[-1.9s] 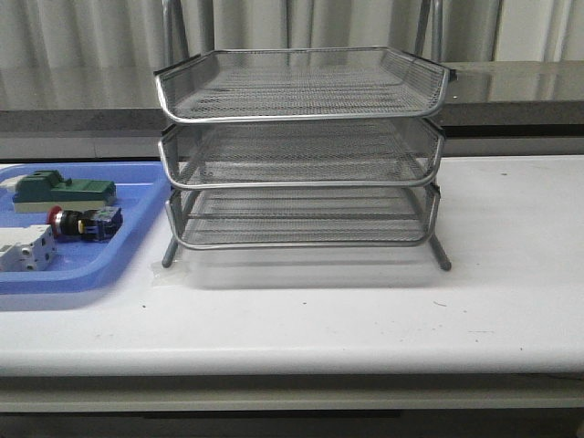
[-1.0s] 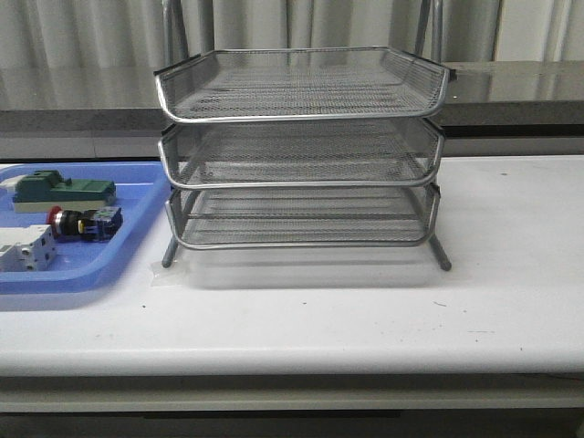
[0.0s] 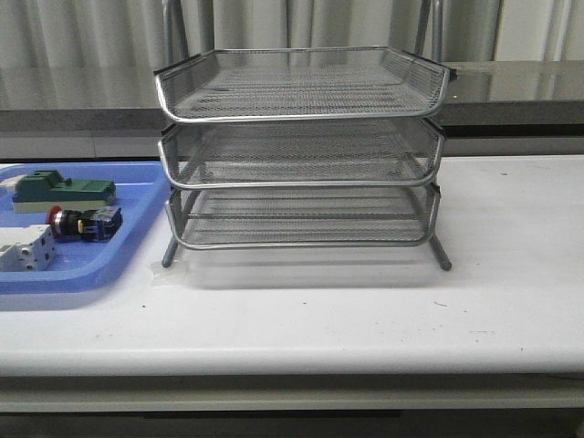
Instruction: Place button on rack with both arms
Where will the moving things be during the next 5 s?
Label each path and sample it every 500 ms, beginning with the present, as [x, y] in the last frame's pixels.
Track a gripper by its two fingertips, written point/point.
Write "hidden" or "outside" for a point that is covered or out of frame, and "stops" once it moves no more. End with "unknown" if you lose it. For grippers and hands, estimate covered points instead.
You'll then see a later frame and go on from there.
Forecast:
silver mesh sliding tray: [301, 152] [301, 152] [301, 152] [301, 152] [301, 152] [301, 152] [301, 151] [300, 156] [298, 170] [298, 187] [298, 190]
robot's right gripper: outside outside [545, 65]/outside [456, 127]/[482, 164] [426, 169]/[448, 204] [406, 152]/[424, 186] [406, 170]/[413, 184] [406, 177]/[411, 186] [426, 214]/[431, 224] [448, 238]/[455, 250] [449, 201]/[482, 250]

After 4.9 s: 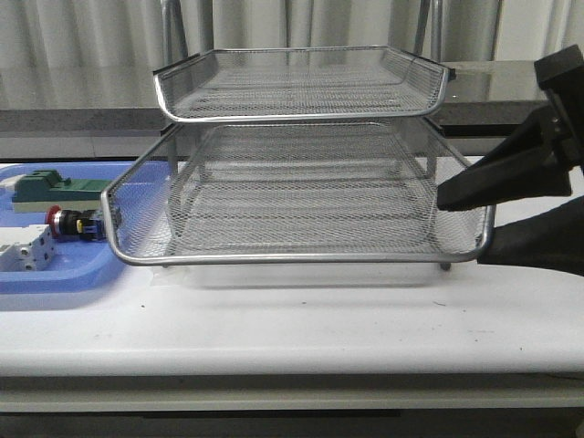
robot's right gripper: [444, 204]/[476, 252] [551, 250]/outside outside outside outside outside outside outside outside outside outside

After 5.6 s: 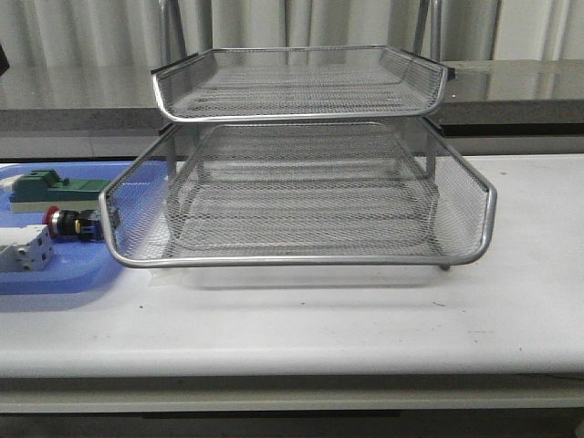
red push button switch: [84, 224] [84, 224] [84, 224] [84, 224] [84, 224] [84, 219] [85, 194] [72, 125] [51, 34] [75, 25] [137, 45]
robot's left gripper: outside [15, 89]/[48, 108] [66, 167]/[78, 186] [87, 184]/[92, 203] [94, 209]/[100, 230] [107, 228]/[112, 248] [106, 230]/[107, 240] [107, 123]/[112, 132] [83, 37]/[94, 45] [86, 27]/[94, 34] [192, 42]/[201, 45]

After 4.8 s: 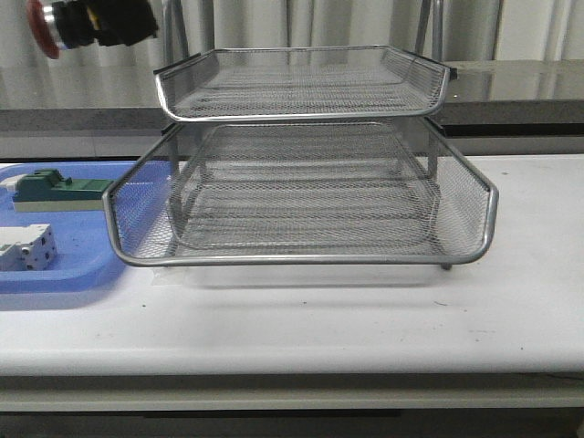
red push button switch: [89, 20] [209, 82] [240, 131] [272, 180] [282, 203] stops
robot's left gripper: [139, 33]/[147, 37] [256, 91]/[268, 98] [313, 172]/[328, 184] [313, 182]/[330, 198] [311, 183]/[330, 199] [278, 60]/[300, 64] [24, 3]/[45, 2] outside outside outside outside

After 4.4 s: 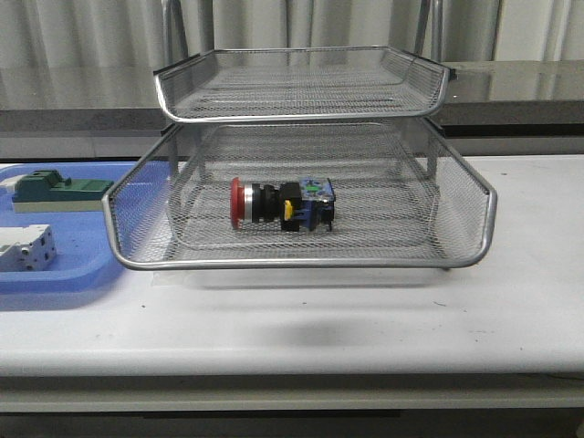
red push button switch: [282, 203] [282, 203] [282, 203] [282, 203] [282, 203] [282, 203] [283, 203] [285, 203] [287, 190] [290, 155] [290, 153]
silver mesh sliding tray: [299, 193] [299, 193] [299, 193] [299, 193] [299, 193] [299, 193] [300, 193] [302, 193] [302, 183] [302, 157] [301, 155]
robot's right gripper: outside outside outside outside outside [497, 307]/[497, 307] [351, 375]/[351, 375] [318, 335]/[318, 335] [319, 299]/[319, 299] [336, 232]/[336, 232] [345, 217]/[345, 217]

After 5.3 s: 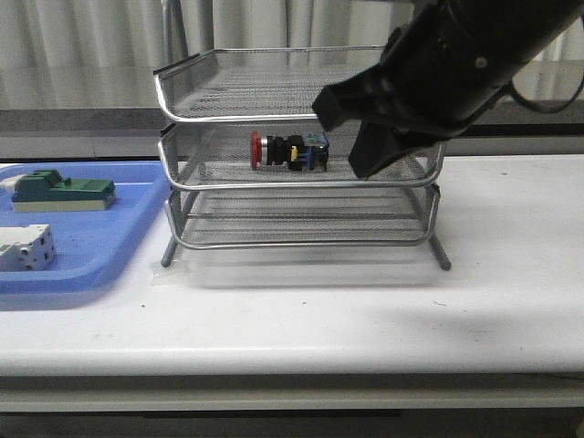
robot's right gripper: [355, 168]/[355, 168] [552, 77]/[552, 77] outside outside outside outside outside outside stops

